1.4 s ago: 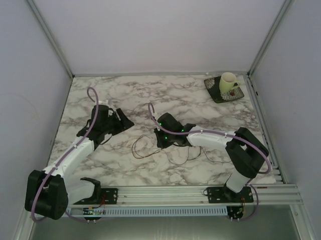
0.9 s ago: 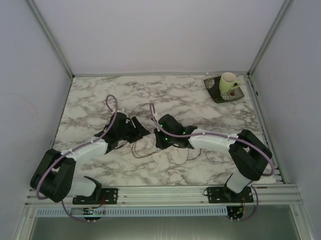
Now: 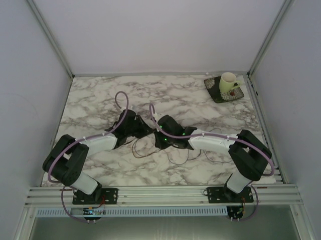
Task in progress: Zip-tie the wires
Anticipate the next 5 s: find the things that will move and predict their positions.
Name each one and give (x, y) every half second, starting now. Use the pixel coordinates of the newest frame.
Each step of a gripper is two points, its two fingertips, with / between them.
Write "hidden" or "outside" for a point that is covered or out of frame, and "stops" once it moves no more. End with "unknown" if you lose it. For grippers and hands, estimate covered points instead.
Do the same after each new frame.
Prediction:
bundle of thin wires: (179, 145) (178, 144) (178, 143) (178, 143) (177, 140) (176, 135) stops
white zip tie: (153, 136) (151, 133) (148, 129) (147, 128) (146, 125) (143, 122) stops
robot's left gripper: (153, 130)/(154, 130) (150, 119)/(151, 119) (147, 118)/(147, 118) (146, 117)/(146, 117) (144, 114)/(144, 113) (138, 95)/(138, 95) (133, 101)/(133, 101) (120, 100)/(131, 92) (94, 108)/(105, 97) (80, 127)/(93, 115) (77, 127)/(93, 118)
robot's right gripper: (155, 146)/(156, 145) (154, 145)/(155, 145) (154, 147)/(154, 147) (154, 147)/(154, 147) (155, 145)/(157, 144) (164, 131)/(172, 127) (192, 113)/(206, 112) (213, 103)/(230, 106) (224, 112)/(241, 117) (229, 117)/(246, 122) (227, 120)/(244, 123)

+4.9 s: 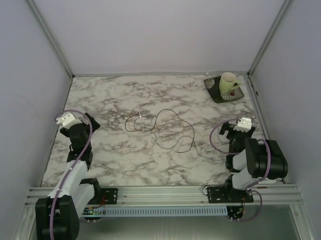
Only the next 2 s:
robot's left gripper: (77, 127)/(92, 117) (84, 129)/(100, 122) (90, 129)/(106, 125) (94, 119)/(110, 116) (95, 119)/(112, 117)
robot's right gripper: (226, 122)/(243, 126) (227, 116)/(245, 119) stops

